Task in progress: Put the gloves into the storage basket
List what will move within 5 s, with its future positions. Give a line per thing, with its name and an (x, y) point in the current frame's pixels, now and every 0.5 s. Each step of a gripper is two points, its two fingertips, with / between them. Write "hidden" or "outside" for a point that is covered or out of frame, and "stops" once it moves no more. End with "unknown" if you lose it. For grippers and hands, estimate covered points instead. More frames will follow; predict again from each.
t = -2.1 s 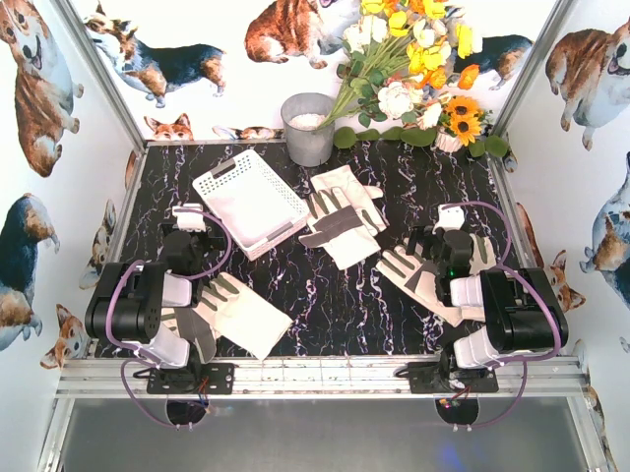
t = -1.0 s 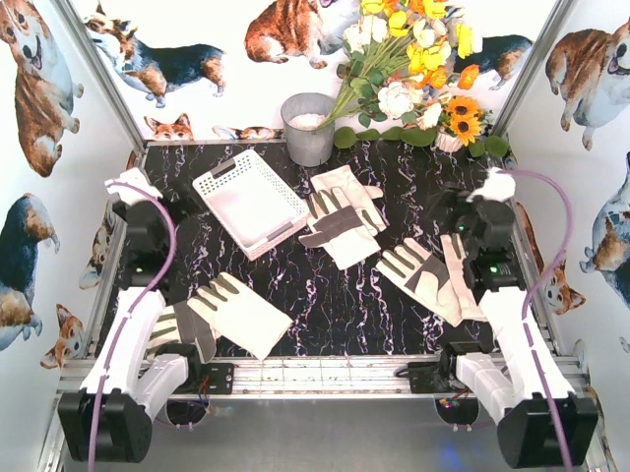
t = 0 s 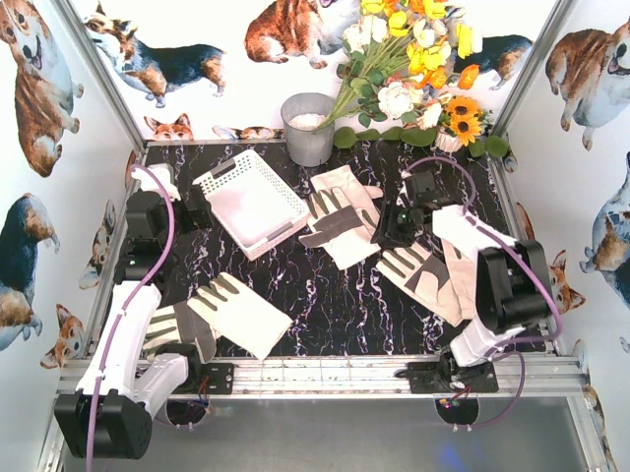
cream work glove with grey palm band: (339, 229) (339, 229) (337, 229) (336, 236) (335, 243) (333, 269) (330, 298) (332, 297) (332, 296) (332, 295) (330, 300)
robot's left gripper: (174, 208)/(209, 202) (178, 208)/(212, 204) (185, 212)/(218, 208) (196, 215)/(228, 212) (219, 217)/(250, 217) (275, 282)/(291, 279) (276, 296)/(289, 291) (289, 304)/(295, 302) (298, 304)/(298, 304) (293, 293)/(293, 293) (290, 298)/(292, 298)
robot's right gripper: (372, 240)/(383, 244) (369, 234)/(380, 237) (364, 237)/(373, 241) (364, 251)/(364, 251) (361, 249)/(361, 249) (360, 299)/(360, 299) (370, 321)/(370, 321) (371, 320)/(371, 320) (372, 320)/(372, 320) (362, 332)/(362, 332) (361, 335)/(365, 337)

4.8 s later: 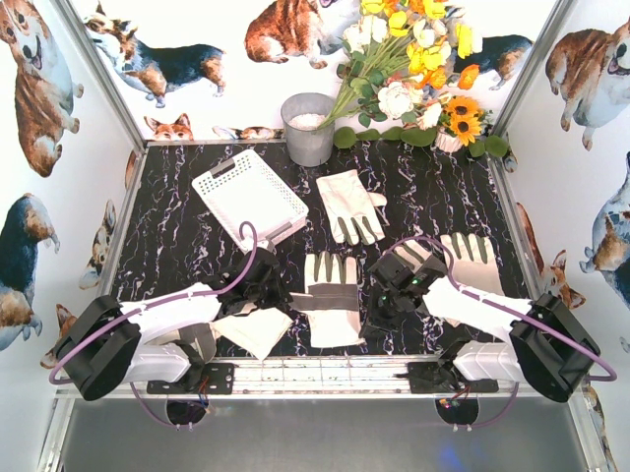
cream work glove with green finger sides: (474, 278) (474, 278) (474, 278) (474, 278) (474, 278) (474, 278) (474, 278) (474, 278) (473, 277) (472, 274) (467, 251)
robot's left gripper: (292, 298)/(292, 298) (283, 291)/(293, 289) (314, 291)/(320, 291) (317, 301)/(322, 301) (317, 275)/(334, 278) (266, 239)/(298, 238) (193, 235)/(225, 226) (178, 246)/(211, 239) (178, 251)/(211, 244) (178, 249)/(212, 243) (178, 244)/(212, 237)
robot's right gripper: (361, 336)/(361, 336) (363, 319)/(379, 323) (336, 287)/(339, 288) (338, 293)/(341, 294) (341, 282)/(352, 286) (380, 260)/(402, 268) (426, 266)/(452, 282) (432, 275)/(456, 290) (442, 255)/(465, 267) (452, 253)/(459, 255) (462, 230)/(462, 230)

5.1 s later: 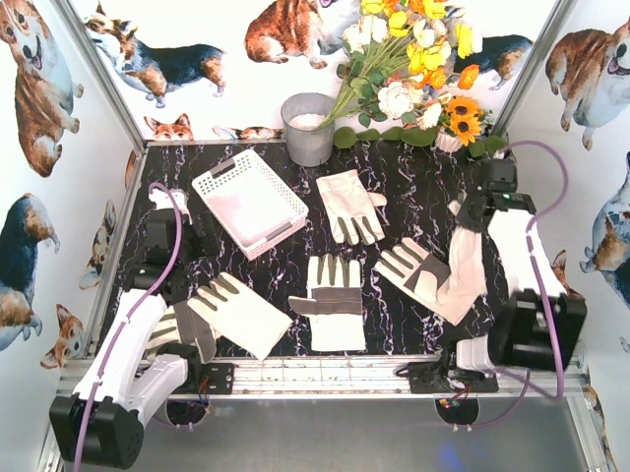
cream work glove with green finger sides: (467, 248) (404, 219) (366, 220) (360, 220) (358, 228) (353, 230) (354, 238) (349, 251) (343, 264) (333, 258) (334, 259)
robot's left gripper: (180, 243)/(213, 236) (236, 223)/(264, 225) (327, 233)/(345, 245) (349, 229)/(365, 243) (358, 232)/(364, 238) (357, 234)/(367, 240) (358, 237)/(369, 240) (355, 243)/(362, 245) (344, 243)/(351, 245) (330, 227)/(336, 226) (328, 232)/(334, 230)
robot's right gripper: (461, 223)/(461, 223) (406, 200)/(406, 200) (367, 202)/(367, 202) (363, 204)/(363, 204) (361, 209)/(361, 209) (350, 213)/(350, 213) (354, 217)/(354, 217) (360, 217)/(360, 217) (359, 205)/(380, 210) (355, 232)/(370, 234) (332, 271)/(345, 265)

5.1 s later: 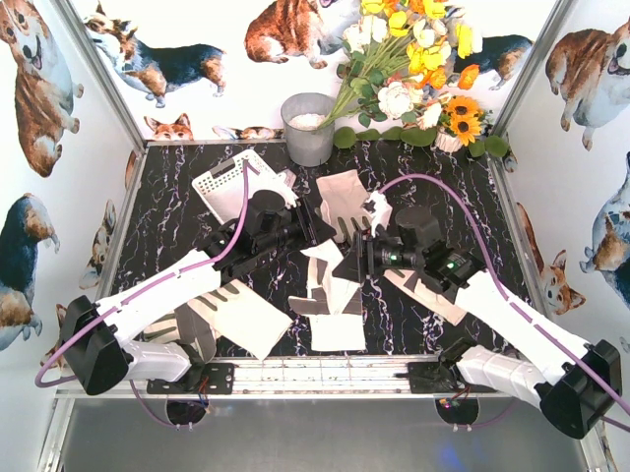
cream work glove with green finger sides: (334, 260) (340, 256) (342, 255) (340, 251) (339, 252) (335, 256) (337, 255) (324, 236) (326, 200) (326, 190) (326, 193)
robot's left gripper: (328, 232)/(334, 230) (317, 247)/(334, 240) (322, 247)/(343, 233) (329, 251)/(347, 234) (331, 240)/(348, 228) (336, 241)/(346, 236) (337, 241)/(337, 241) (323, 224)/(323, 224) (321, 191)/(321, 191) (322, 180)/(322, 180) (321, 185)/(321, 185)
robot's right gripper: (333, 272)/(341, 267) (341, 264)/(341, 264) (337, 261)/(337, 261) (334, 258)/(334, 258) (333, 259)/(333, 259) (328, 261)/(328, 261) (331, 263)/(338, 259) (334, 236)/(360, 231) (329, 220)/(340, 226) (327, 209)/(329, 215) (328, 209)/(326, 210)

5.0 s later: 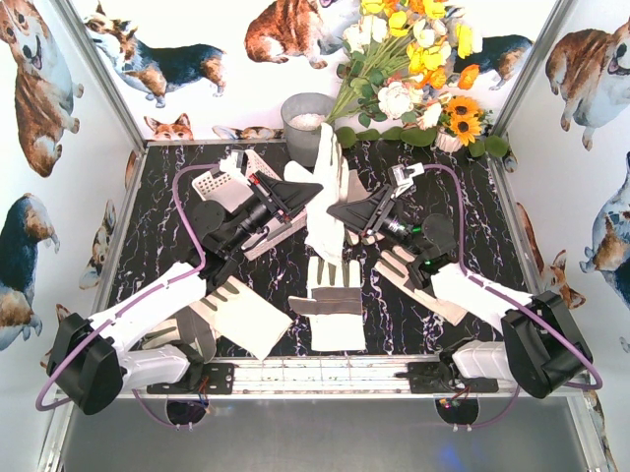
cream work glove with green finger sides: (326, 193) (327, 201) (330, 223) (333, 237) (334, 253) (335, 276) (336, 286) (337, 297) (337, 300) stops
robot's left gripper: (321, 185)/(321, 185) (315, 190)/(315, 190) (307, 203)/(309, 200) (309, 226)/(311, 224) (307, 241)/(307, 241) (314, 282)/(314, 282) (317, 294)/(317, 294) (311, 294)/(313, 294) (305, 300)/(307, 300) (302, 298)/(302, 298) (297, 301)/(297, 301)
robot's right gripper: (328, 209)/(326, 210) (332, 209)/(332, 209) (340, 231)/(340, 231) (342, 238)/(342, 238) (343, 247)/(343, 247) (346, 286)/(346, 286) (348, 295)/(348, 295) (353, 301)/(353, 301) (355, 302)/(356, 302) (353, 295)/(353, 295) (349, 299)/(349, 299)

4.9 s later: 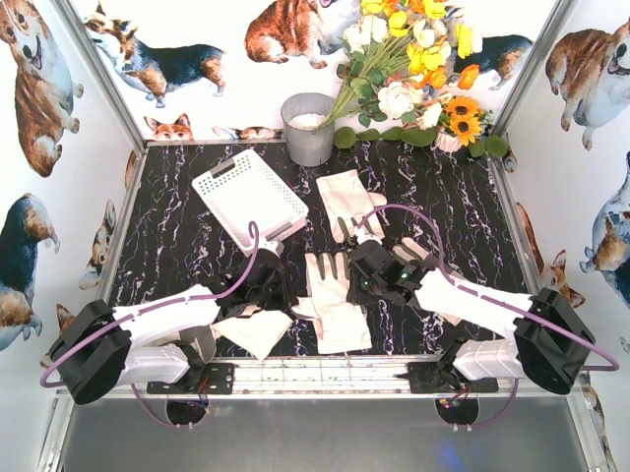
robot's left gripper: (297, 301)/(297, 301) (295, 303)/(295, 303) (293, 305)/(293, 305) (294, 304)/(294, 304) (295, 304)/(295, 304) (284, 298)/(298, 297) (317, 292)/(321, 292) (328, 321)/(330, 321) (325, 315)/(335, 317) (307, 290)/(319, 290) (312, 297)/(315, 297)
robot's right gripper: (349, 298)/(350, 298) (346, 300)/(346, 300) (344, 302)/(345, 302) (348, 306)/(360, 304) (356, 304)/(360, 304) (356, 303)/(367, 302) (354, 303)/(360, 303) (357, 309)/(359, 309) (356, 300)/(368, 303) (350, 297)/(366, 302) (343, 297)/(358, 303)

